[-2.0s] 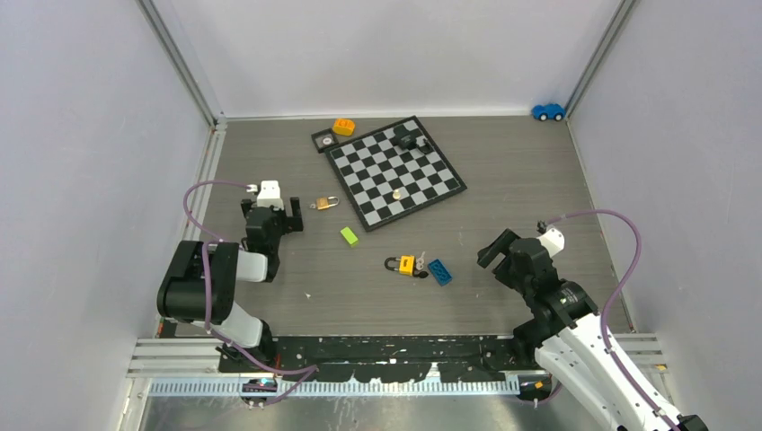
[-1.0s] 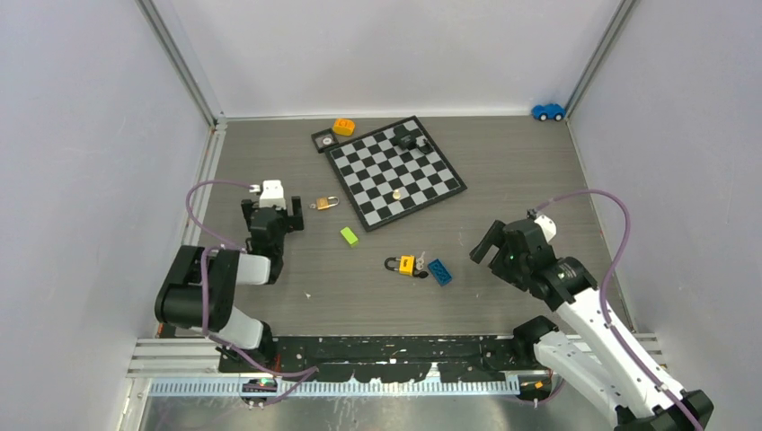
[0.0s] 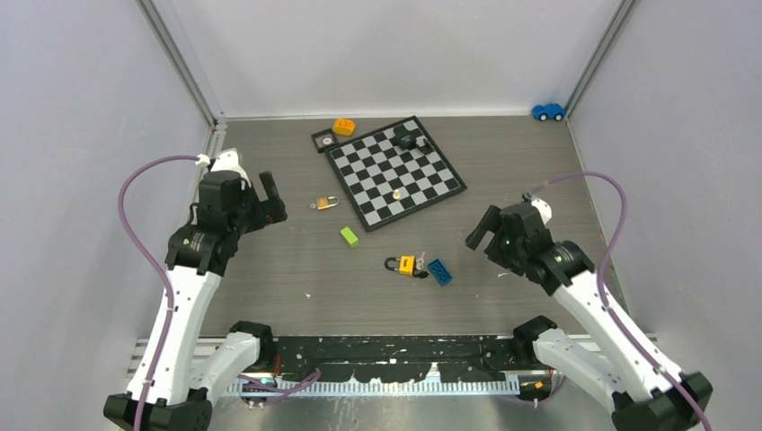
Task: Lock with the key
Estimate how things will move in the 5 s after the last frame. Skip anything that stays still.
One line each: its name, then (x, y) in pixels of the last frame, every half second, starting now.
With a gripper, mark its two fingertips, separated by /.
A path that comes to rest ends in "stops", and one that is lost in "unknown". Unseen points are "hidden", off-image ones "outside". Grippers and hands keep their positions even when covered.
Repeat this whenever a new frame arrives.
robot's left gripper: (244, 214)/(282, 203) (246, 243)/(283, 236) (249, 246)/(283, 237) (250, 246)/(284, 237) stops
robot's right gripper: (469, 241)/(500, 259) (439, 182)/(460, 201) (433, 152)/(441, 174) (428, 144)/(431, 164) (426, 138)/(427, 156) (425, 147)/(425, 151) (430, 151)/(430, 151) (419, 129)/(433, 147) (396, 138)/(421, 148) (399, 140)/(424, 148) (397, 130)/(420, 140)

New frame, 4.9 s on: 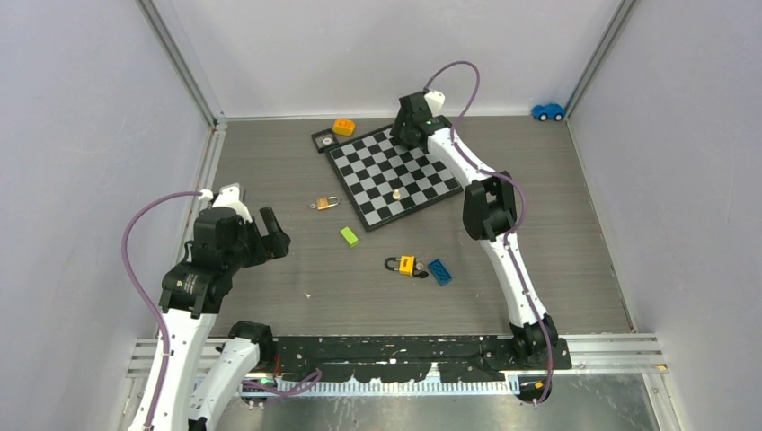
black padlock: (402, 141) (402, 141) (402, 141) (432, 172) (457, 208) (441, 229) (425, 247) (413, 259) (410, 257) (407, 256) (398, 267)
black-headed keys: hidden hidden hidden hidden (442, 211) (424, 234) (407, 254) (395, 269) (395, 274) (394, 279) hidden
robot's left gripper: (255, 246)/(289, 237) (255, 246)/(289, 237) (255, 246)/(289, 237) (255, 244)/(292, 235) (287, 241)/(315, 231) (332, 260)/(343, 253) (378, 252)/(393, 249) (393, 249)/(407, 245) (399, 256)/(412, 252) (405, 263)/(414, 262) (406, 266)/(412, 266)
robot's right gripper: (398, 134)/(422, 143) (396, 131)/(417, 141) (401, 135)/(416, 142) (423, 165)/(440, 170) (449, 208)/(467, 214) (441, 253)/(456, 256) (421, 264)/(437, 263) (402, 268)/(417, 263) (397, 273)/(412, 262) (403, 269)/(418, 257) (404, 277)/(420, 263)

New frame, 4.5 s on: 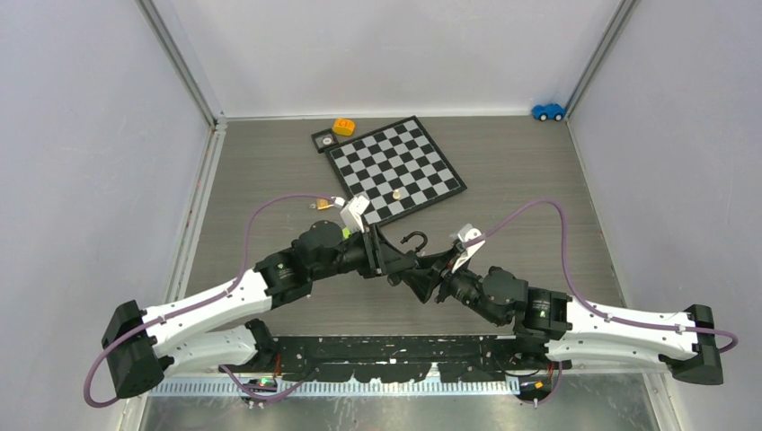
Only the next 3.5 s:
black padlock: (407, 256) (397, 268) (387, 280) (381, 290) (380, 294) (380, 298) (379, 302) (379, 307)
black-headed keys: (394, 279) hidden hidden hidden hidden hidden hidden (406, 298)
robot's left gripper: (407, 263)/(413, 262) (403, 267)/(409, 268) (374, 275)/(381, 279) (379, 285)/(382, 292) (380, 294)/(382, 302) stops
robot's right gripper: (403, 270)/(417, 257) (405, 277)/(422, 263) (413, 275)/(429, 259) (424, 298)/(433, 260) (415, 296)/(411, 260) (411, 293)/(406, 268) (409, 289)/(407, 277) (410, 296)/(409, 292)

